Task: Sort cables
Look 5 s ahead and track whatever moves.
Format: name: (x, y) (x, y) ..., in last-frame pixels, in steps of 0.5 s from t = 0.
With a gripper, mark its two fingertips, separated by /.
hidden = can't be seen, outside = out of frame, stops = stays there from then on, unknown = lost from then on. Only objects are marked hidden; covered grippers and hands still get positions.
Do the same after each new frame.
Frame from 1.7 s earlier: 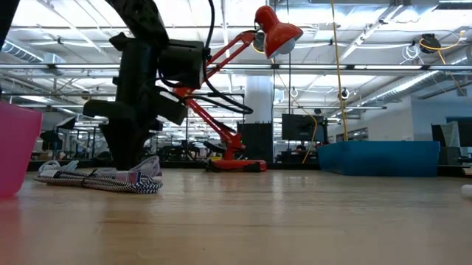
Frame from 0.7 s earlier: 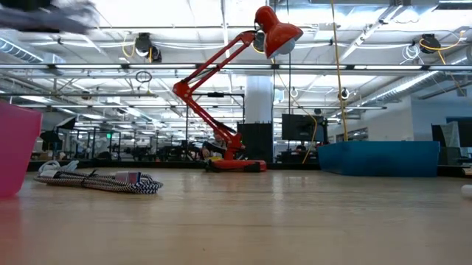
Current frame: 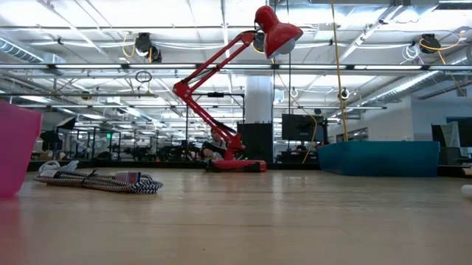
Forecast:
black-and-white braided cable: (102, 182) (102, 182) (102, 182) (102, 182) (101, 182) (92, 181) (101, 154) (187, 79) hidden hidden hidden
robot's left gripper: outside outside (3, 11)/outside outside outside outside outside (82, 56)/(91, 46) (209, 16)/(214, 3) outside outside
robot's right gripper: outside outside (179, 24)/(190, 61) (141, 129)/(160, 158) (133, 149)/(152, 162) (163, 252)/(179, 246) (199, 221)/(200, 221) (262, 43)/(262, 44) outside outside outside

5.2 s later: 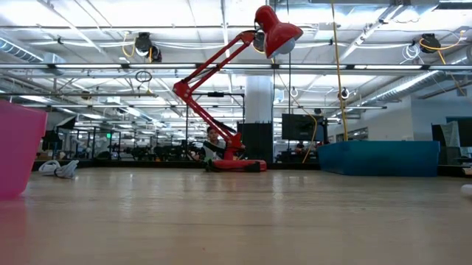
robot's left gripper: outside outside outside outside outside outside outside outside outside (56, 66)/(65, 61) (107, 54)/(114, 46)
robot's right gripper: outside outside outside outside outside outside outside outside outside outside (356, 23)/(368, 30)

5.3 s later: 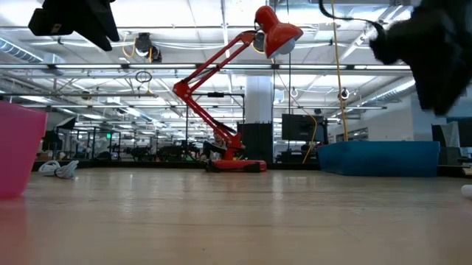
robot's left gripper: (113, 51)/(120, 43) (112, 57)/(119, 49) (120, 52)/(126, 44) (133, 44)/(139, 34) (161, 45)/(167, 38) outside outside outside outside outside outside
robot's right gripper: (432, 106)/(445, 110) outside outside outside outside outside outside outside outside outside outside

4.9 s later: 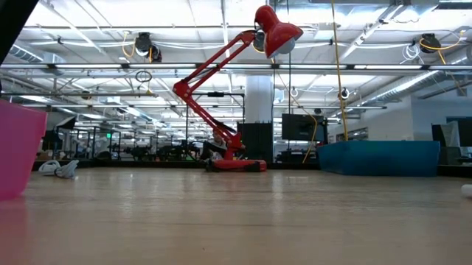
light blue coiled cable: hidden hidden hidden hidden hidden hidden (347, 93) (353, 109) (360, 126) (365, 139) (365, 141)
robot's right gripper: outside outside outside outside outside (338, 38)/(340, 41) (362, 93)/(366, 94) (375, 135)/(379, 136) (380, 149)/(399, 152) (369, 130)/(389, 137) (386, 133)/(408, 140)

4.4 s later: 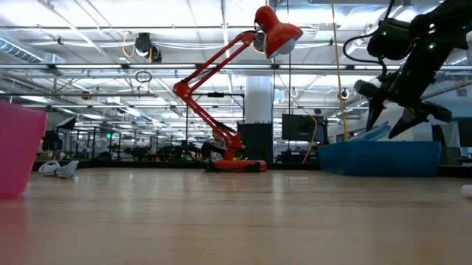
white cable bundle: (58, 169) (58, 169) (58, 169) (58, 169) (58, 169) (58, 169) (58, 169) (58, 169) (52, 169) (73, 172) (73, 172)
robot's left gripper: outside outside outside outside outside (93, 61)/(107, 59) (77, 127)/(73, 126) (52, 149)/(33, 148) (44, 169)/(31, 170) (67, 137)/(67, 137) (94, 99)/(93, 97)
robot's right gripper: (368, 132)/(388, 139) (392, 136)/(415, 142) (329, 45)/(332, 68) outside outside outside outside outside outside outside outside

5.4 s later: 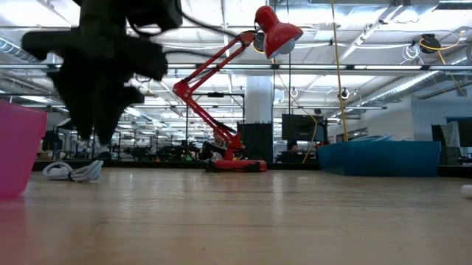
white cable bundle: (73, 172) (64, 172) (88, 135) (37, 19) hidden hidden hidden hidden hidden hidden hidden
robot's left gripper: (100, 140)/(84, 135) (81, 183)/(56, 185) (89, 143)/(89, 143) (38, 34)/(37, 32) outside outside (29, 1)/outside outside outside outside outside

